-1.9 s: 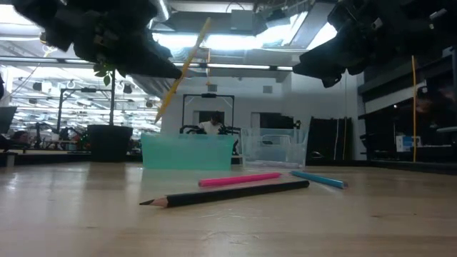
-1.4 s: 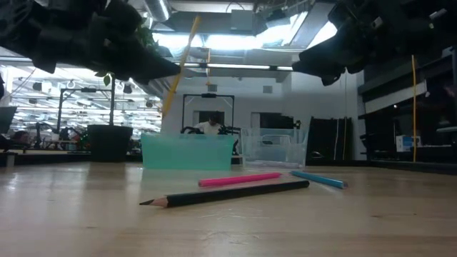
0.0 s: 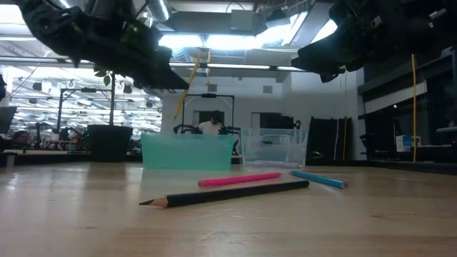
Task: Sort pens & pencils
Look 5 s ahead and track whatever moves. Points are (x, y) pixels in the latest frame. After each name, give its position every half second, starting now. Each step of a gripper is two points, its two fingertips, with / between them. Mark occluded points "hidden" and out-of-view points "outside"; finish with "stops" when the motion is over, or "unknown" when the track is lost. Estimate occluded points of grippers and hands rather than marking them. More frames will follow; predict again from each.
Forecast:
yellow pencil: (186, 89) (188, 97) (197, 124) hidden hidden hidden hidden hidden hidden hidden hidden
robot's left gripper: (188, 88)/(189, 88) (189, 96)/(189, 96) (197, 129)/(198, 129) (192, 146)/(193, 146) (199, 143)/(201, 143) (205, 112)/(206, 111) (195, 62)/(195, 62) (196, 55)/(194, 50) (229, 95)/(232, 90) (241, 136)/(245, 133) (248, 166)/(254, 164)
robot's right gripper: (298, 55)/(291, 64) (298, 55)/(291, 64) (296, 54)/(290, 62) (296, 53)/(290, 61) (296, 53)/(289, 61) (297, 56)/(291, 64) (302, 59)/(294, 68) (303, 48)/(295, 58) (304, 53)/(295, 62) (303, 55)/(295, 63) (310, 50)/(302, 59)

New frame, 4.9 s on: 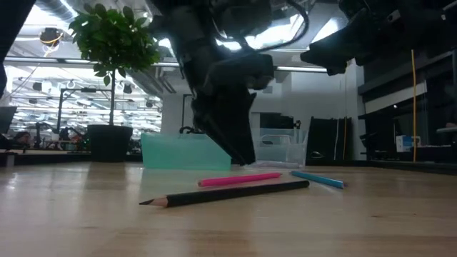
pink pencil: (239, 179) (239, 179) (238, 178) (238, 178) (239, 177) (240, 177) (203, 171) (194, 169) (191, 169) stops
robot's left gripper: (246, 164)/(252, 163) (239, 168)/(245, 167) (241, 185)/(247, 186) (224, 194)/(228, 196) (220, 199)/(221, 200) (221, 198)/(221, 198) (200, 165)/(200, 165) (197, 138)/(197, 138) (191, 132)/(191, 132) (187, 154)/(187, 154) (191, 155)/(191, 155)
robot's right gripper: (309, 50)/(300, 58) (315, 50)/(305, 60) (330, 40)/(316, 53) (331, 40)/(317, 53) (332, 41)/(317, 53) (333, 45)/(318, 57) (344, 49)/(327, 62) (343, 48)/(328, 60) (332, 56)/(321, 66) stops

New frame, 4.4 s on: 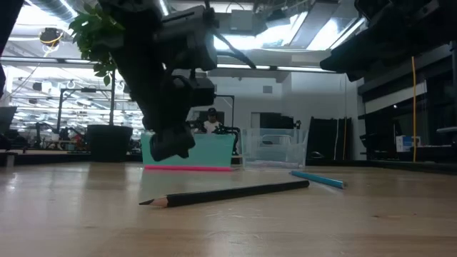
pink pencil: (189, 168) (189, 168) (189, 168) (189, 168) (186, 171) (183, 173) stops
robot's left gripper: (186, 155)/(186, 155) (190, 153)/(190, 153) (189, 162)/(189, 162) (184, 179)/(184, 179) (183, 177)/(183, 177) (188, 172)/(188, 172) (200, 121)/(202, 122) (181, 131)/(179, 128) (183, 144)/(180, 143) (177, 161)/(174, 162) (169, 183)/(166, 185)

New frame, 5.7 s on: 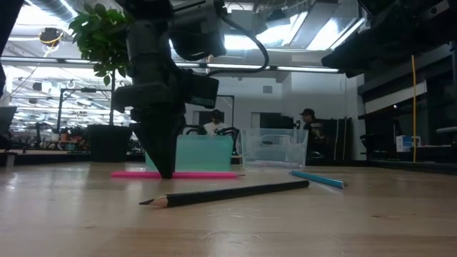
robot's left gripper: (159, 190)/(156, 192) (158, 191)/(157, 191) (158, 187)/(158, 187) (165, 162)/(165, 162) (175, 140)/(175, 140) (183, 156)/(183, 156) (177, 173)/(177, 173) (177, 174)/(177, 174) (191, 97)/(191, 97) (164, 67)/(164, 67) (155, 60)/(155, 60)
robot's right gripper: (336, 54)/(322, 63) (336, 54)/(322, 63) (336, 55)/(323, 64) (338, 59)/(325, 68) (338, 59)/(324, 68) (337, 57)/(324, 67) (337, 59)/(324, 69) (337, 59)/(324, 69) (338, 63)/(326, 73) (320, 62)/(307, 71) (286, 90)/(280, 97)

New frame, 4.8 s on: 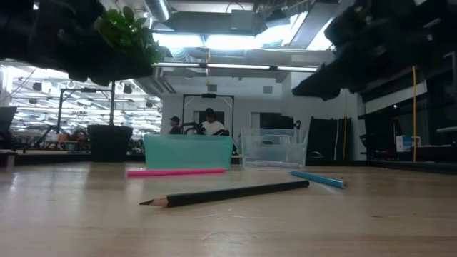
robot's left gripper: (152, 71)/(152, 71) (161, 62)/(158, 58) (159, 73)/(156, 70) (147, 79)/(146, 76) (162, 95)/(161, 94) (175, 118)/(176, 117) (177, 134)/(178, 133) (187, 154)/(189, 155) (192, 152)/(196, 151) (181, 173)/(184, 174) (173, 185)/(177, 186)
robot's right gripper: (300, 87)/(292, 93) (260, 97)/(254, 101) (223, 129)/(216, 130) (207, 154)/(199, 151) (211, 146)/(204, 146) (220, 96)/(212, 103) (245, 60)/(238, 65) (275, 66)/(268, 70) (280, 75)/(272, 78) stops

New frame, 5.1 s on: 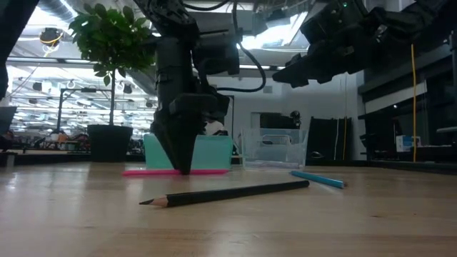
pink pencil: (176, 172) (176, 172) (177, 172) (177, 172) (179, 166) (185, 136) (191, 106) (194, 92) (195, 91) (189, 93) (186, 101)
robot's left gripper: (171, 185)/(175, 186) (169, 188)/(172, 189) (169, 189)/(171, 190) (172, 190)/(173, 190) (174, 187)/(174, 187) (176, 172)/(176, 172) (190, 121)/(190, 121) (197, 88)/(197, 88) (201, 87)/(201, 87) (189, 90)/(190, 89) (189, 104)/(190, 104)

